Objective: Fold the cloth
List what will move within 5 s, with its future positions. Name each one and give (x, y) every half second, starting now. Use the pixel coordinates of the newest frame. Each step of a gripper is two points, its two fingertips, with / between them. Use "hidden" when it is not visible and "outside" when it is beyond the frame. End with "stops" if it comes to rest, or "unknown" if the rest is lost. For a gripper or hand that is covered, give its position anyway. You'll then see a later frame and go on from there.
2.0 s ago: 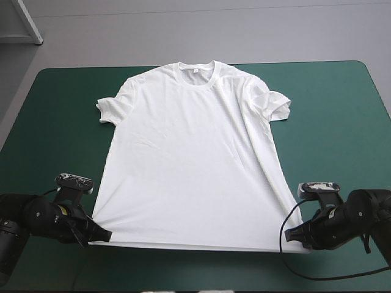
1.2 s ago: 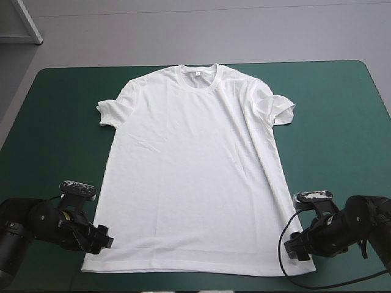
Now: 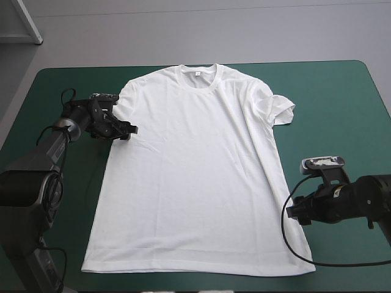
white t-shirt: (195, 175) (195, 175) (195, 175) (195, 171) (194, 165) (189, 102) (190, 74) (192, 59) (189, 63) (194, 106) (199, 149)
left gripper: (125, 140)/(126, 125) (120, 136)/(121, 132) (120, 136)/(121, 132) (118, 128)/(119, 125) (115, 118)/(116, 115) (89, 51)/(89, 47) (90, 26)/(90, 22) (97, 19)/(97, 15) (99, 50)/(100, 46) (98, 118)/(99, 115) (97, 186)/(99, 183)
right gripper: (303, 223)/(298, 201) (280, 159)/(275, 141) (267, 142)/(264, 126) (266, 122)/(264, 112) (267, 101)/(266, 97) (283, 51)/(282, 47) (283, 23)/(282, 19) (279, 11)/(279, 7) (281, 48)/(281, 45) (291, 117)/(290, 113) (301, 185)/(300, 181)

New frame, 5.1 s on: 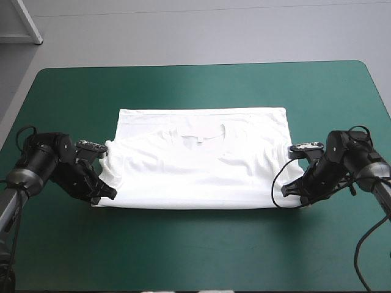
left gripper: (97, 203)/(98, 200) (99, 191)/(102, 182) (102, 179)/(106, 163) (103, 179)/(106, 162) (104, 190)/(105, 173) (105, 189)/(105, 180) (103, 181)/(103, 177) (109, 176)/(109, 172) (135, 188)/(136, 184) (147, 194)/(152, 180) (117, 166)/(125, 147)
right gripper: (304, 203)/(302, 199) (304, 187)/(301, 177) (304, 172)/(299, 155) (303, 166)/(297, 146) (302, 167)/(296, 147) (301, 167)/(295, 147) (301, 167)/(295, 147) (300, 166)/(295, 145) (301, 166)/(295, 146) (305, 168)/(299, 147) (314, 188)/(308, 168)

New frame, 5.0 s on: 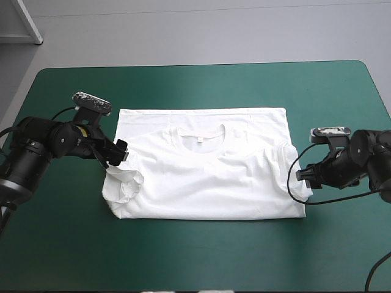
left gripper: (116, 165)/(124, 146) (110, 173)/(118, 152) (109, 172)/(117, 151) (109, 172)/(117, 151) (109, 172)/(117, 151) (109, 172)/(117, 151) (107, 184)/(114, 163) (110, 212)/(118, 193) (123, 209)/(130, 192) (122, 208)/(127, 196) (121, 207)/(123, 200)
right gripper: (314, 189)/(309, 168) (300, 194)/(298, 177) (299, 184)/(298, 176) (285, 183)/(284, 180) (265, 188)/(263, 178) (272, 178)/(267, 159) (288, 186)/(282, 165) (296, 196)/(290, 172) (296, 210)/(288, 187) (288, 209)/(281, 188) (281, 209)/(274, 189)

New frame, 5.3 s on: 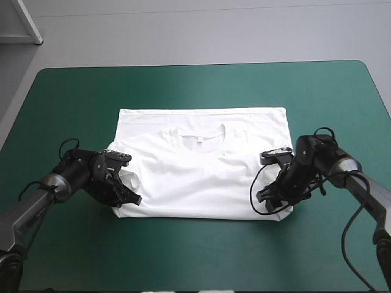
white t-shirt: (201, 165) (199, 166) (199, 155) (199, 144) (197, 137) (196, 132) (195, 129) stops
left gripper: (120, 206)/(122, 202) (115, 210)/(117, 206) (116, 189)/(118, 186) (120, 160)/(121, 157) (122, 138)/(123, 135) (124, 124)/(127, 118) (128, 121)/(134, 108) (137, 96)/(141, 83) (176, 107)/(178, 105) (181, 119)/(183, 117) (186, 131)/(188, 129)
right gripper: (276, 208)/(269, 190) (276, 207)/(274, 204) (273, 177)/(271, 174) (266, 146)/(265, 143) (262, 126)/(261, 123) (256, 113)/(254, 107) (247, 112)/(243, 98) (257, 91)/(253, 73) (282, 92)/(280, 75) (279, 110)/(277, 90) (276, 127)/(274, 106)

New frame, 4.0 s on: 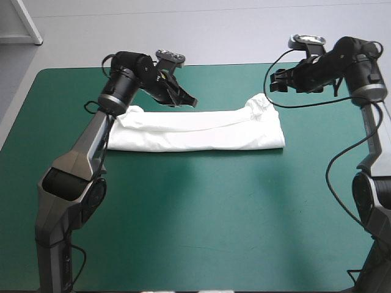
white t-shirt: (195, 129) (195, 129) (195, 129) (194, 129) (189, 125) (181, 122) (174, 121) (158, 123) (153, 126) (149, 128) (149, 128)
left gripper: (176, 107)/(178, 104) (181, 119)/(183, 117) (186, 131)/(188, 129) (188, 136)/(191, 134) (189, 136)/(191, 134) (170, 121)/(172, 119) (140, 97)/(141, 95) (98, 156)/(100, 153) (97, 165)/(99, 162) (97, 172)/(99, 169) (97, 172)/(98, 169)
right gripper: (282, 92)/(280, 74) (279, 110)/(277, 90) (276, 127)/(274, 106) (268, 132)/(267, 115) (256, 111)/(255, 102) (239, 98)/(238, 92) (221, 98)/(220, 92) (168, 107)/(167, 102) (145, 120)/(144, 114) (131, 130)/(129, 122) (165, 109)/(163, 98)

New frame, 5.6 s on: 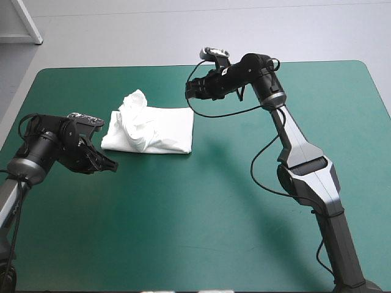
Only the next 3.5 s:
white t-shirt: (149, 128) (149, 128) (195, 116) (243, 104) (290, 91) stops
left gripper: (98, 172)/(100, 168) (100, 171)/(102, 168) (102, 169)/(104, 166) (104, 167)/(106, 164) (106, 165)/(107, 162) (100, 150)/(102, 147) (95, 134)/(96, 131) (90, 121)/(92, 118)
right gripper: (197, 98)/(194, 83) (184, 134)/(182, 119) (229, 121)/(228, 110) (276, 107)/(276, 100) (323, 93)/(324, 89) (323, 100)/(323, 96) (322, 107)/(322, 103) (321, 114)/(320, 109)

